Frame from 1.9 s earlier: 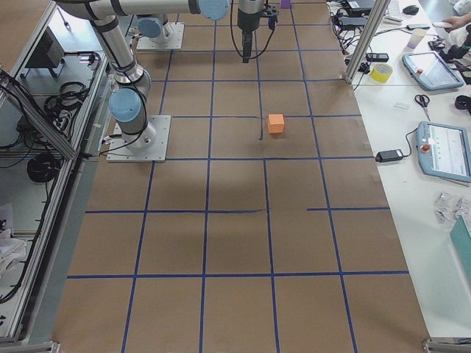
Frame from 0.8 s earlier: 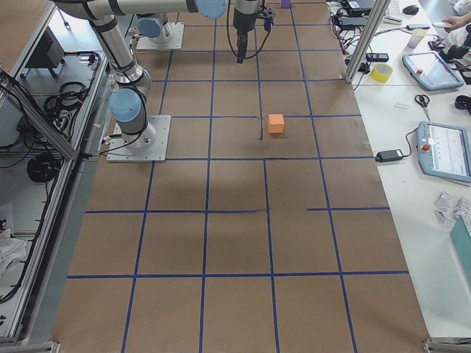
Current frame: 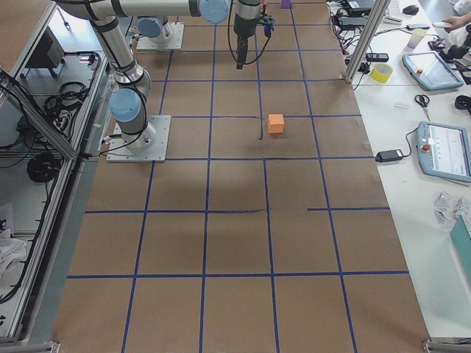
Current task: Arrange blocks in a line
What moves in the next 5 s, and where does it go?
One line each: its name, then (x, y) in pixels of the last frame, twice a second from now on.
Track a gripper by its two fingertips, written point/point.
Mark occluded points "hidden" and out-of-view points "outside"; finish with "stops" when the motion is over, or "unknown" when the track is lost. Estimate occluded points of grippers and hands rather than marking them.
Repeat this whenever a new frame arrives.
orange block: (275, 124) (275, 124) (275, 124) (275, 124) (275, 124) (275, 124) (275, 124) (275, 124) (276, 109) (276, 91) (277, 73)
robot's right gripper: (239, 54)/(239, 68) (245, 57)/(245, 71) (261, 74)/(262, 88) (276, 95)/(278, 109) (281, 112)/(284, 126) (280, 110)/(284, 125) (277, 114)/(282, 129) (277, 116)/(281, 131) (278, 119)/(281, 128) (285, 97)/(287, 106) (282, 72)/(283, 80)

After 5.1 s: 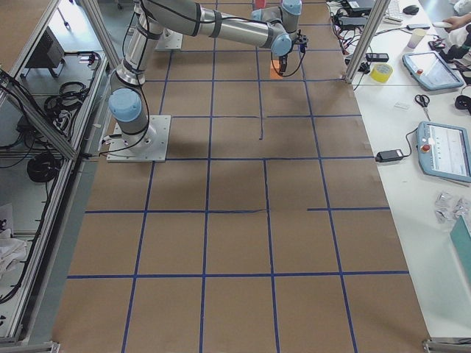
orange block: (277, 69) (270, 65) (269, 63) stops
robot's left gripper: outside outside outside outside outside outside/(260, 1) (267, 12)/(270, 21) (274, 36)/(276, 45) (275, 46)/(274, 55) (272, 53)/(272, 62) (270, 57)/(270, 67)
robot's right gripper: (281, 69)/(281, 77) (274, 64)/(274, 71) (273, 59)/(272, 67) (272, 55)/(272, 66) (276, 51)/(275, 63) (280, 54)/(281, 68) (265, 58)/(266, 72) (260, 59)/(262, 74) (259, 57)/(260, 72) (257, 55)/(258, 69) (256, 54)/(258, 69)

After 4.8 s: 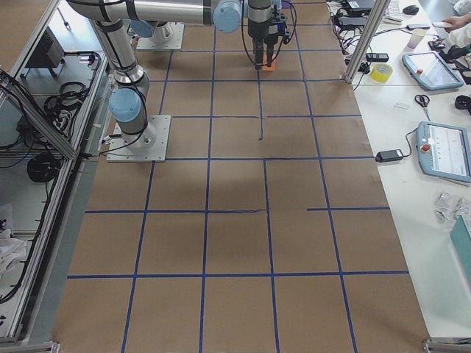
orange block: (269, 62) (273, 56) (278, 49) (283, 35) (284, 23) (281, 14) (278, 4) (277, 1) stops
robot's left gripper: (271, 56)/(270, 66) (271, 59)/(270, 67) (276, 56)/(276, 62) (286, 37)/(287, 42) (290, 20)/(291, 25) (284, 8)/(285, 13) (278, 1)/(279, 5) stops
robot's right gripper: (256, 55)/(258, 69) (256, 54)/(258, 68) (257, 56)/(258, 69) (257, 56)/(258, 70) (257, 56)/(258, 70) (258, 56)/(259, 70) (258, 57)/(259, 71) (259, 59)/(261, 73) (259, 60)/(261, 73) (254, 48)/(255, 62) (247, 41)/(248, 56)

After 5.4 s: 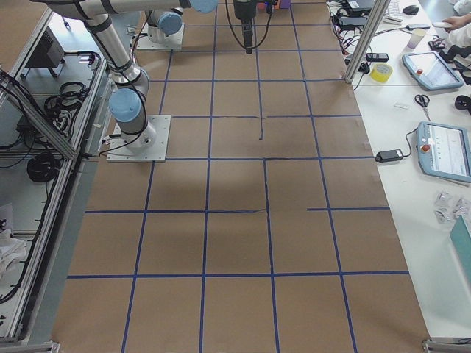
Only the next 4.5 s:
robot's left gripper: (276, 3)/(276, 7) (276, 2)/(277, 6) (275, 2)/(276, 6) outside/(276, 4) outside outside outside outside outside outside
robot's right gripper: (248, 39)/(249, 54) (247, 40)/(248, 54) (246, 41)/(247, 56) (247, 41)/(248, 55) (247, 41)/(248, 56) (246, 41)/(247, 56) (240, 42)/(241, 56) stops

